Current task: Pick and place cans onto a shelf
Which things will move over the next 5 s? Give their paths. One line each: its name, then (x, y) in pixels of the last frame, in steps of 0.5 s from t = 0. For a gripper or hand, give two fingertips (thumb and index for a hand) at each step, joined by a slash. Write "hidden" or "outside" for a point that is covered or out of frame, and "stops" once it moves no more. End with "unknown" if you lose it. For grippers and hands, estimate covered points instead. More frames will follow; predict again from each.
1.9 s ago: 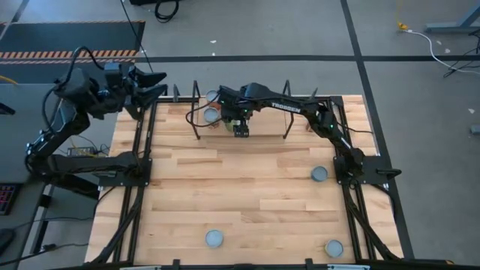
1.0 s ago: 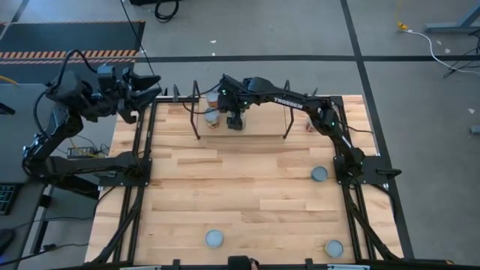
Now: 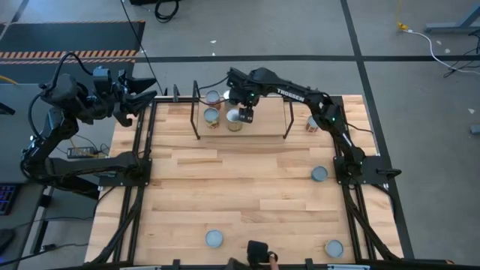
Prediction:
operator's hand: (268, 268)/(271, 255) (260, 268)/(264, 258) outside (252, 268)/(255, 259) outside (247, 268)/(251, 264) outside outside outside outside outside
robot's left gripper: (158, 80)/(159, 92) (158, 80)/(159, 92) (158, 79)/(159, 92) (158, 79)/(159, 92) (158, 79)/(159, 92) (158, 79)/(159, 92) (158, 79)/(159, 92) (157, 79)/(159, 92) (160, 91)/(158, 106) (168, 112)/(162, 125) (185, 124)/(180, 137)
robot's right gripper: (243, 114)/(245, 103) (235, 114)/(236, 103) (229, 119)/(229, 109) (229, 115)/(230, 105) (227, 117)/(228, 106) (227, 117)/(227, 107) (225, 121)/(226, 110) (224, 112)/(225, 101) (252, 115)/(254, 101) (278, 153)/(282, 139) (308, 164)/(318, 146)

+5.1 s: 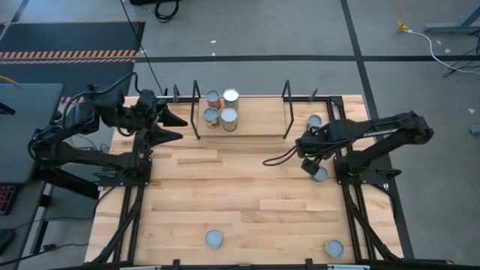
tall green-labelled can: (229, 120) (229, 120) (229, 120) (229, 120) (229, 120) (230, 118) (235, 110) (238, 107) stops
short teal can: (319, 174) (321, 175) (324, 176) (323, 177) hidden hidden hidden (265, 115) (268, 118) (269, 124) (268, 124)
robot's left gripper: (188, 125)/(183, 136) (197, 126)/(194, 137) (201, 127)/(199, 137) stops
robot's right gripper: (309, 165)/(321, 150) (313, 173)/(325, 160) (317, 184)/(327, 172) (314, 184)/(320, 174) (266, 153)/(271, 140) (271, 122)/(268, 109) (273, 112)/(272, 100) (268, 120)/(267, 108) (271, 127)/(270, 114) (268, 128)/(269, 116) (266, 123)/(267, 122)

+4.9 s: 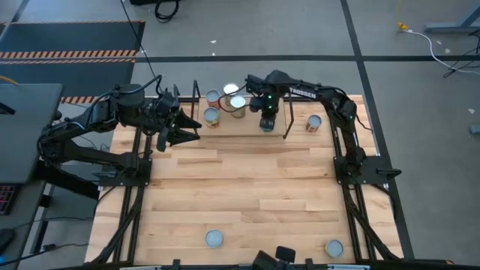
tall green-labelled can: (238, 107) (238, 107) (238, 107) (238, 107) (237, 108) (235, 111) (231, 121) stops
robot's right gripper: (267, 122)/(267, 121) (273, 124)/(273, 123) (270, 119)/(270, 119) (235, 96)/(235, 96) (237, 102)/(237, 102) (234, 109)/(234, 109) (230, 119)/(230, 119) (227, 109)/(227, 109) (231, 87)/(231, 87) (231, 93)/(231, 93) (230, 96)/(230, 96)

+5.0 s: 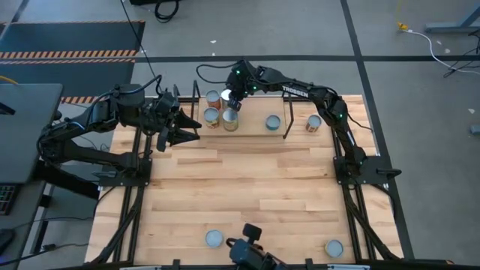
robot's right gripper: (230, 96)/(230, 96) (232, 96)/(232, 96) (231, 96)/(231, 96) (236, 85)/(236, 85) (243, 94)/(243, 94) (240, 97)/(240, 97) (244, 92)/(244, 92) (286, 68)/(286, 68) (318, 100)/(323, 97) (305, 143)/(308, 139) (301, 201)/(304, 192)

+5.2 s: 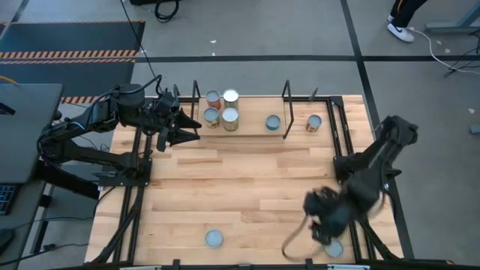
robot's right gripper: (311, 231)/(314, 218) (334, 267)/(338, 247) (329, 261)/(342, 243) (330, 259)/(344, 243) (329, 256)/(341, 240) (320, 247)/(324, 232) (266, 189)/(265, 173) (253, 125)/(252, 111) (267, 105)/(269, 93) (271, 110)/(274, 98) (270, 110)/(274, 97)

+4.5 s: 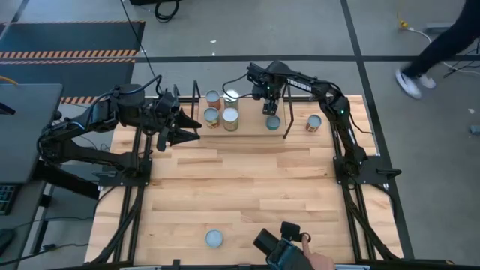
robot's right gripper: (271, 110)/(274, 98) (270, 110)/(274, 97) (269, 102)/(274, 88) (298, 95)/(308, 82) (308, 103)/(322, 110) (309, 113)/(323, 120) (308, 114)/(322, 121) (307, 116)/(321, 124) (305, 117)/(320, 125) (305, 117)/(320, 125) (304, 121)/(317, 128)

